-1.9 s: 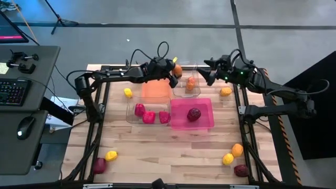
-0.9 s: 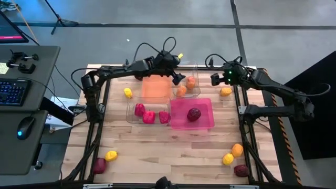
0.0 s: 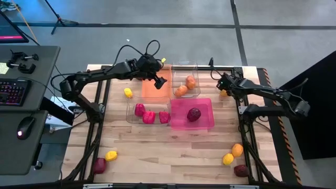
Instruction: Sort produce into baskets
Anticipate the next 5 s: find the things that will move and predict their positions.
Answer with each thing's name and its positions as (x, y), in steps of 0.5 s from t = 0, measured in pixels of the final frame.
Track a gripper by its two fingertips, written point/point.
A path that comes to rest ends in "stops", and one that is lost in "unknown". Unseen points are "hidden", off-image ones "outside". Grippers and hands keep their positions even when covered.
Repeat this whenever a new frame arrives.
golden yellow lemon: (225, 92) (225, 93) (218, 79) (202, 73) (177, 78) (166, 79) (161, 82) (149, 93) stops
dark red apple: (139, 75) (139, 75) (139, 75) (139, 75) (139, 75) (139, 75) (139, 75) (139, 75) (138, 74) (136, 73) (134, 70)
robot's left gripper: (159, 71)/(166, 80) (157, 68)/(165, 77) (161, 64)/(166, 74) (146, 52)/(152, 61) (148, 61)/(153, 64) (136, 62)/(143, 67) (130, 68)/(139, 71) (127, 68)/(138, 71) (129, 72)/(141, 72) (129, 72)/(140, 72) (128, 73)/(138, 74)
robot's right gripper: (223, 89)/(232, 95) (222, 90)/(229, 97) (220, 87)/(226, 91) (194, 78)/(198, 77) (167, 86)/(171, 82) (160, 82)/(165, 79) (158, 81)/(164, 78) (165, 64)/(170, 61) (168, 65)/(173, 61) stops

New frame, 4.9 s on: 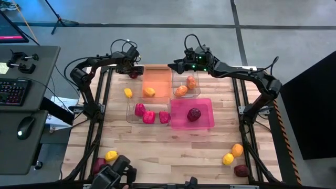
dark red apple: (133, 72) (137, 58) (156, 85) (178, 100) (180, 111) (182, 118) (180, 121) (182, 120) stops
yellow lemon: (128, 93) (128, 93) hidden hidden hidden (128, 93) (128, 93) (128, 93) (130, 92) (139, 90) (135, 86)
robot's left gripper: (128, 74)/(139, 75) (132, 61)/(139, 62) (156, 83)/(160, 88) (182, 99)/(185, 107) (180, 100)/(184, 109) (159, 79)/(165, 90) (119, 87)/(132, 89) (120, 93)/(132, 90) (121, 95)/(132, 92) (128, 80)/(133, 79) (132, 63)/(133, 63)
robot's right gripper: (168, 65)/(173, 62) (168, 68)/(172, 64) (194, 52)/(197, 42) (195, 57)/(199, 48) (195, 57)/(199, 48) (196, 55)/(201, 46) (193, 52)/(199, 45) (189, 54)/(196, 48) (189, 55)/(196, 49) (189, 57)/(196, 50) (189, 60)/(196, 53)

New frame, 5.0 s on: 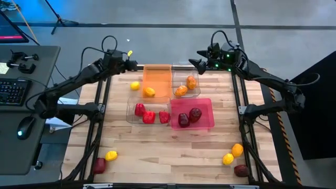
yellow lemon: (135, 86) (135, 86) (135, 87) (135, 87) hidden hidden (155, 78) (156, 73) stops
robot's left gripper: (132, 63)/(133, 63) (134, 72)/(138, 74) (132, 80)/(139, 84) (132, 83)/(138, 89) (132, 80)/(135, 82) (140, 68)/(144, 70) (151, 64)/(156, 68) (149, 71)/(153, 75) (138, 112)/(142, 119) (116, 138)/(119, 146) (110, 146)/(112, 155)
robot's right gripper: (189, 60)/(196, 53) (190, 61)/(197, 55) (191, 60)/(198, 56) (191, 60)/(198, 56) (191, 60)/(198, 56) (192, 59)/(200, 54) (192, 58)/(200, 54) (192, 61)/(200, 58) (192, 68)/(199, 62) (185, 91)/(186, 83) (182, 108)/(186, 100)

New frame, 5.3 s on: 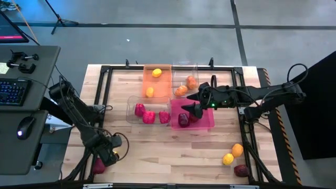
yellow lemon: (111, 156) (111, 156) hidden hidden hidden (138, 88) (154, 78) (157, 74) (160, 78) (163, 82) (163, 84)
robot's left gripper: (109, 147)/(111, 155) (109, 146)/(112, 157) (109, 149)/(112, 161) (110, 147)/(113, 159) (113, 151)/(113, 156) (136, 94)/(140, 101) (156, 80)/(160, 83) (159, 72)/(164, 74) (153, 72)/(161, 76) (150, 78)/(156, 84) (151, 70)/(156, 75)
robot's right gripper: (182, 106)/(187, 98) (182, 106)/(187, 98) (182, 107)/(187, 98) (182, 107)/(187, 98) (183, 107)/(187, 99) (183, 105)/(188, 96) (189, 93)/(198, 87) (196, 83)/(204, 76) (192, 80)/(200, 74) (191, 116)/(197, 110) (221, 160)/(222, 147)

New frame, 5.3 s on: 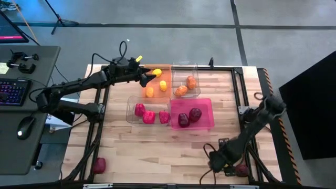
yellow lemon: hidden hidden hidden hidden (168, 84) (157, 75) (157, 83) (159, 90) stops
robot's left gripper: (151, 70)/(156, 75) (151, 70)/(156, 75) (150, 69)/(155, 74) (140, 53)/(144, 59) (140, 67)/(143, 75) (142, 72)/(145, 80) (141, 71)/(145, 80) (141, 73)/(145, 81) (141, 72)/(145, 80) stops
robot's right gripper: (228, 168)/(226, 154) (230, 168)/(225, 155) (227, 157)/(225, 153) (207, 119)/(207, 114) (160, 82)/(161, 78) (153, 76)/(156, 74) (153, 74)/(160, 69) (166, 84)/(170, 77) (197, 115)/(202, 108) (227, 147)/(236, 141) (235, 155)/(243, 147)

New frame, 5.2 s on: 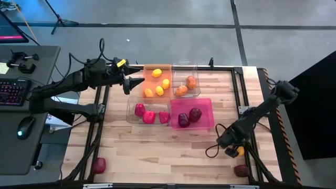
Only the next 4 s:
golden yellow lemon: (239, 150) hidden hidden (165, 70) (160, 74) (154, 78) (150, 82) stops
robot's left gripper: (140, 70)/(144, 78) (140, 70)/(144, 78) (131, 55)/(136, 66) (134, 60)/(138, 68) (135, 60)/(138, 67) (135, 59)/(138, 67) (135, 59)/(138, 67) (139, 103)/(143, 112) (115, 140)/(116, 152)
robot's right gripper: (236, 156)/(243, 146) (237, 156)/(243, 146) (230, 147)/(232, 139) (171, 84)/(177, 77) (150, 80)/(156, 76) (151, 77)/(157, 73) (154, 67)/(160, 64) (177, 63)/(184, 56) (188, 65)/(196, 57)

